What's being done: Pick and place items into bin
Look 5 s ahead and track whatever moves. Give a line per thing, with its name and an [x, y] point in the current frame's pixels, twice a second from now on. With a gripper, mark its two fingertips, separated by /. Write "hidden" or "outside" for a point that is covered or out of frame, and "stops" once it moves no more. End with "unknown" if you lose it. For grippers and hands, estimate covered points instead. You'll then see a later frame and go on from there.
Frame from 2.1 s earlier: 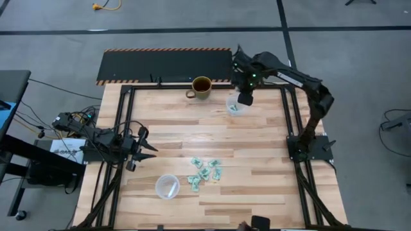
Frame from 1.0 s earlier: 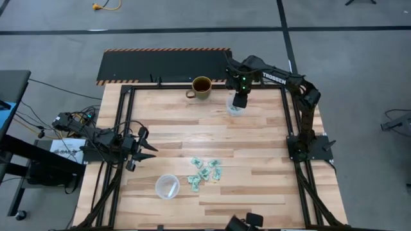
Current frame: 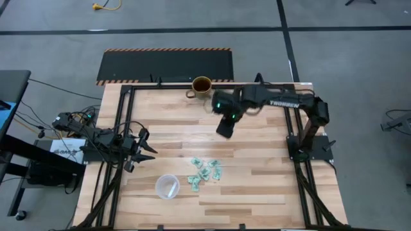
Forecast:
robot's right gripper: [224, 126]/[225, 123] [219, 153]/[220, 150] [219, 171]/[220, 168] [219, 181]/[220, 178] [220, 180]/[220, 180] [221, 179]/[221, 179] [223, 157]/[223, 157] [233, 124]/[233, 124] [235, 103]/[235, 103] [237, 98]/[237, 98] [240, 104]/[240, 104]

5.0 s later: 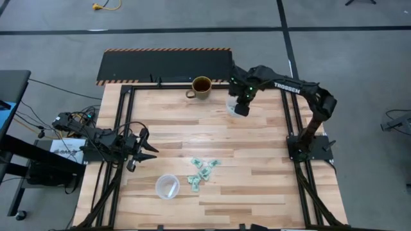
robot's left gripper: [158, 152]/[157, 157] [158, 152]/[157, 157] [158, 152]/[157, 157] [158, 152]/[157, 157] [158, 152]/[157, 157] [158, 152]/[157, 156] [155, 139]/[154, 143] [152, 138]/[151, 142] [152, 140]/[150, 144] stops
robot's right gripper: [240, 104]/[240, 104] [236, 103]/[236, 103] [235, 103]/[236, 101] [236, 109]/[238, 105] [224, 116]/[225, 111] [225, 135]/[223, 128] [242, 149]/[240, 143] [253, 153]/[251, 147] [251, 154]/[249, 148] [255, 159]/[253, 153] [257, 155]/[255, 150]

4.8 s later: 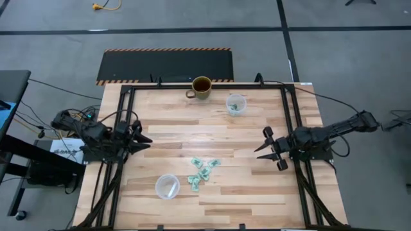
robot's left gripper: [152, 141]/[150, 145] [153, 144]/[151, 149] [158, 141]/[156, 146] [168, 136]/[168, 141] [177, 150]/[175, 154] [194, 146]/[191, 149] [197, 153]/[194, 155] [201, 159]/[197, 160] [199, 160]/[196, 161] stops

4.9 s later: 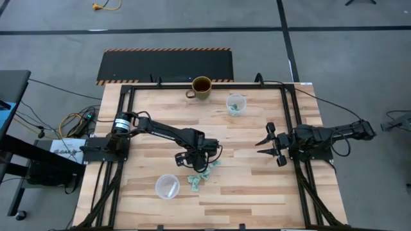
robot's left gripper: [199, 162]/[195, 163] [199, 162]/[195, 163] [198, 162]/[195, 163] [199, 155]/[199, 155] [187, 153]/[187, 153] [165, 181]/[165, 181] [168, 188]/[168, 188] [169, 183]/[166, 186] [196, 172]/[195, 177] [213, 159]/[214, 164] [215, 157]/[216, 160]

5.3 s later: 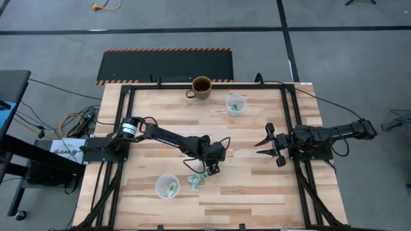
robot's left gripper: [214, 156]/[215, 160] [215, 158]/[215, 161] [218, 155]/[218, 155] [222, 151]/[222, 151] [200, 163]/[200, 163] [183, 189]/[183, 189] [172, 189]/[172, 189] [163, 181]/[163, 181] [163, 180]/[163, 180] [167, 183]/[167, 184] [171, 179]/[171, 182]

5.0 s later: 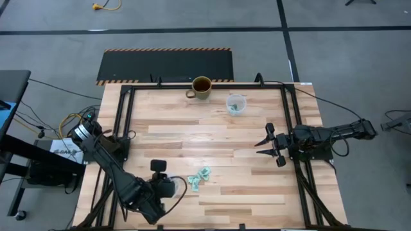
robot's left gripper: [171, 179]/[171, 182] [200, 172]/[200, 176] [202, 177]/[202, 181] [206, 159]/[206, 163] [207, 158]/[207, 161] [208, 168]/[209, 171] [207, 167]/[207, 170] [206, 170]/[206, 173] [207, 169]/[207, 170] [210, 167]/[210, 167] [220, 157]/[220, 157]

